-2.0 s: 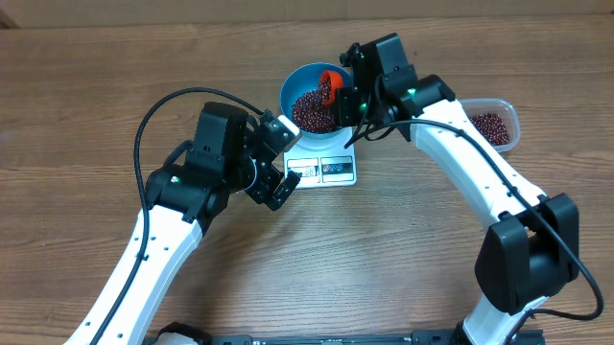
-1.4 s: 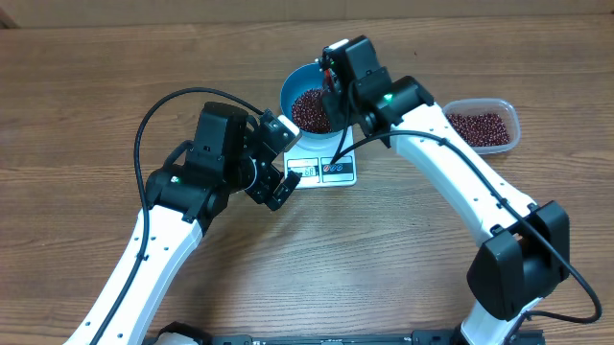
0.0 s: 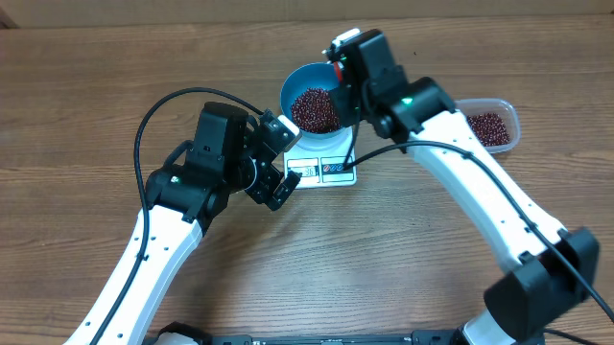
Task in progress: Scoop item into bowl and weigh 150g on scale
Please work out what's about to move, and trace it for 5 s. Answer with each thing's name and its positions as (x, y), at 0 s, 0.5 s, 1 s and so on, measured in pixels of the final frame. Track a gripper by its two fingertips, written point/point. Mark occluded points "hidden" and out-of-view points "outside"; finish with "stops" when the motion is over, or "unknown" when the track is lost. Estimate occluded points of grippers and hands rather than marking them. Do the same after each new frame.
red measuring scoop: (340, 77) (393, 95) (447, 114) (477, 125) (469, 125) (465, 122) (478, 121) (494, 120) (479, 112) (422, 103) (364, 98)
robot's right gripper: (354, 88)/(354, 88) (472, 103)/(472, 103) (493, 127)/(493, 127) (479, 145)/(479, 145) (461, 143)/(461, 143) (458, 141)/(458, 141) (478, 136)/(478, 136) (498, 140)/(498, 140) (494, 132)/(494, 132) (424, 124)/(424, 124) (374, 113)/(374, 113)

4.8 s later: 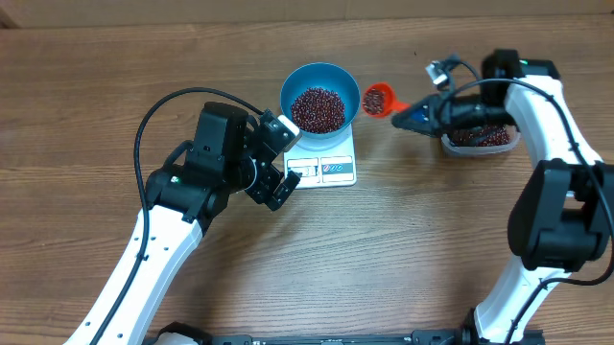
red measuring scoop: (383, 102) (336, 92) (329, 87) hidden hidden (337, 69) (335, 75) hidden hidden (462, 49) (506, 70)
robot's right gripper: (392, 122)/(392, 122) (345, 111)/(345, 111) (339, 112)/(339, 112) (345, 103)/(345, 103) (344, 91)/(344, 91) (347, 89)/(347, 89) (347, 93)/(347, 93) (345, 95)/(345, 95) (355, 91)/(355, 91) (464, 76)/(464, 76) (510, 92)/(510, 92)

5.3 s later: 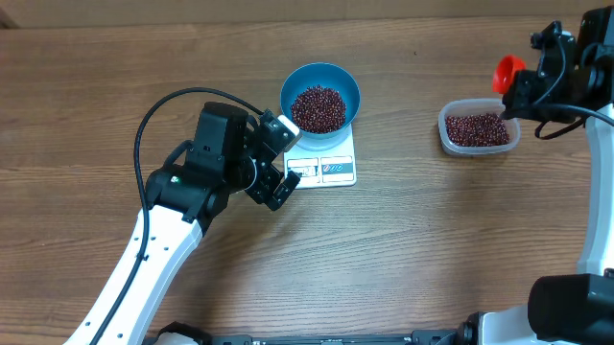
red measuring scoop: (508, 78) (509, 80) (512, 84) (514, 89) (507, 97) (497, 105) (487, 118) (478, 126) (468, 125) (461, 124) (460, 124)
robot's right gripper: (507, 101)/(507, 101) (507, 102)/(507, 102) (514, 109)/(514, 109) (514, 111)/(514, 111) (509, 115)/(509, 115) (499, 126)/(499, 126) (492, 134)/(492, 134) (486, 145)/(486, 145) (472, 146)/(472, 146) (459, 143)/(459, 143) (452, 142)/(452, 142)

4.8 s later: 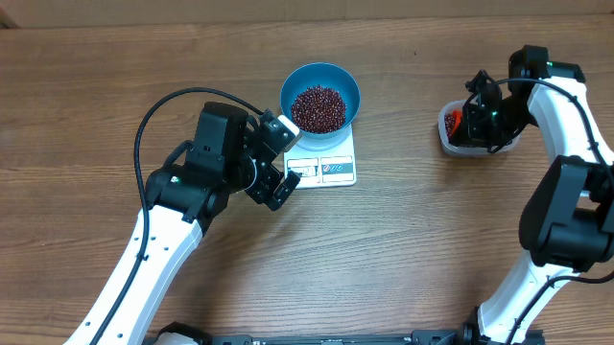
red measuring scoop: (458, 124) (464, 122) (478, 121) (491, 123) (486, 120) (448, 112) (378, 89) (343, 97) (335, 83) stops
robot's right gripper: (451, 142)/(451, 142) (459, 139)/(459, 139) (483, 139)/(483, 139) (496, 142)/(496, 142) (491, 142)/(491, 142) (459, 134)/(459, 134) (387, 107)/(387, 107) (344, 116)/(344, 116) (344, 104)/(344, 104) stops

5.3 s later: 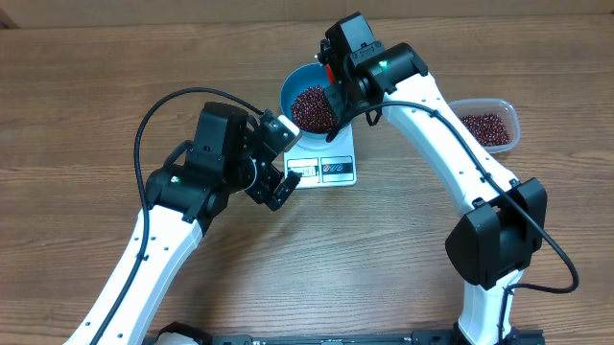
red measuring scoop: (332, 78) hidden (344, 68) (466, 75) (507, 94) (496, 108) (494, 113) (491, 117) (479, 118) (460, 123) (462, 126)
robot's right gripper: (346, 101)/(346, 101) (346, 98)/(346, 98) (355, 89)/(355, 89) (502, 92)/(502, 92) (501, 121)/(501, 121) (496, 138)/(496, 138) (499, 147)/(499, 147) (494, 148)/(494, 148) (477, 148)/(477, 148) (454, 158)/(454, 158) (450, 157)/(450, 157)

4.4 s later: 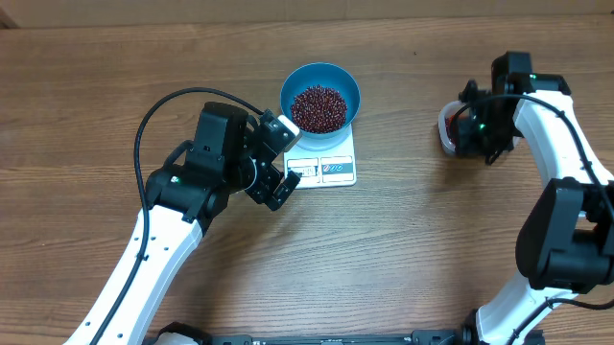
red measuring scoop: (460, 123) (462, 125) (464, 127) (484, 124) (488, 121) (466, 113) (390, 100) (362, 94) (349, 91) (336, 88) (332, 88)
robot's right gripper: (459, 154)/(459, 154) (449, 158)/(449, 158) (461, 149)/(461, 149) (487, 146)/(487, 146) (486, 146)/(486, 146) (472, 141)/(472, 141) (399, 126)/(399, 126) (345, 118)/(345, 118) stops

